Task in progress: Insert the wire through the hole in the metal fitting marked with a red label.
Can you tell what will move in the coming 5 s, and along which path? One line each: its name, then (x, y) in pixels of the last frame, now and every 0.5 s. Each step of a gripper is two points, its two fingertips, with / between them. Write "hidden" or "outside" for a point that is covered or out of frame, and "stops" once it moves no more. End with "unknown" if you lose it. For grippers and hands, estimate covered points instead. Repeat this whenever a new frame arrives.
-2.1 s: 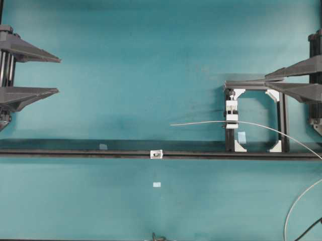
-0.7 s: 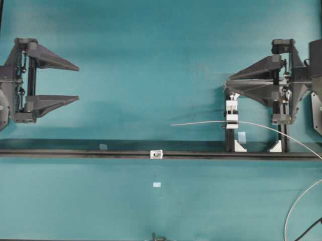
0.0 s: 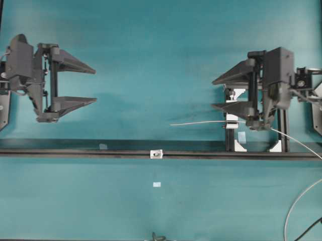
robot's left gripper: (95, 72)/(96, 101) (105, 76)/(106, 104) (105, 78)/(107, 105) (105, 78)/(107, 105) (105, 78)/(107, 105) (105, 78)/(107, 105) (105, 77)/(107, 105) (106, 77)/(107, 105) (107, 77)/(108, 104) (103, 73)/(105, 101) (104, 99)/(101, 126)
robot's right gripper: (217, 108)/(219, 80) (205, 120)/(208, 93) (202, 125)/(206, 100) (197, 127)/(201, 104) (194, 126)/(197, 105) (194, 121)/(196, 110) (196, 118)/(196, 117) (195, 117)/(195, 116) (198, 111)/(198, 110) (202, 108)/(202, 107) (205, 111)/(205, 110)

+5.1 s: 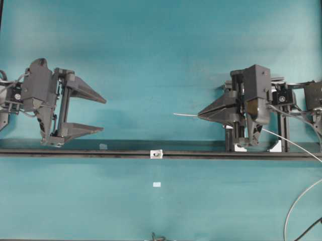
thin white wire: (257, 127) (257, 134) (258, 145) (259, 153) (258, 156) (255, 158) (252, 159) (250, 159) (248, 160) (245, 161) (242, 161)
robot's left gripper: (105, 103)/(102, 130) (114, 122)/(109, 149) (118, 132)/(113, 158) (123, 134)/(118, 159) (129, 136)/(124, 162) (130, 141)/(125, 164) stops
robot's right gripper: (204, 115)/(204, 114) (204, 126)/(204, 125) (207, 136)/(207, 135) (204, 148)/(204, 147) (201, 152)/(201, 151) (197, 153)/(197, 152) (194, 154)/(194, 153) (193, 153)/(193, 152) (191, 155)/(191, 154) (187, 155)/(188, 154) (184, 155)/(184, 154)

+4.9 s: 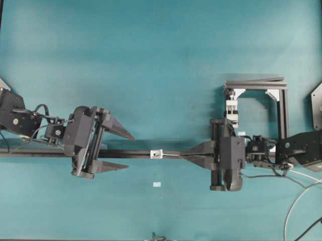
thin white wire: (243, 161) (240, 162) (236, 162) (234, 163) (232, 163) (232, 163) (232, 163) (232, 163) (232, 163) (227, 164) (218, 165)
robot's left gripper: (132, 142)/(127, 164) (133, 143)/(128, 165) (135, 144)/(130, 166) (135, 138)/(132, 160) (142, 140)/(139, 162) (144, 142)/(143, 163) (143, 147)/(143, 158) (144, 155)/(144, 155) (143, 156)/(143, 156) (135, 155)/(135, 155) (107, 151)/(107, 151)
robot's right gripper: (185, 155)/(185, 154) (179, 156)/(179, 155) (174, 153)/(174, 152) (169, 154)/(169, 153) (168, 155)/(168, 153) (168, 155)/(168, 153) (168, 155)/(168, 153) (168, 155)/(168, 153) (168, 154)/(168, 153) (174, 176)/(175, 142) (182, 173)/(183, 139)

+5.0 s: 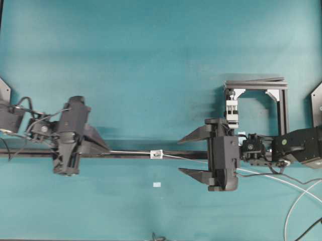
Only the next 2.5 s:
thin white wire: (218, 165) (213, 163) stops
robot's left gripper: (107, 151)/(107, 151) (96, 151)/(96, 151) (97, 144)/(95, 159) (99, 137)/(94, 163) (97, 125)/(93, 152) (99, 120)/(94, 147)
robot's right gripper: (182, 173)/(183, 139) (182, 173)/(183, 139) (182, 173)/(183, 139) (184, 171)/(185, 137) (189, 157)/(192, 122) (191, 153)/(194, 118)

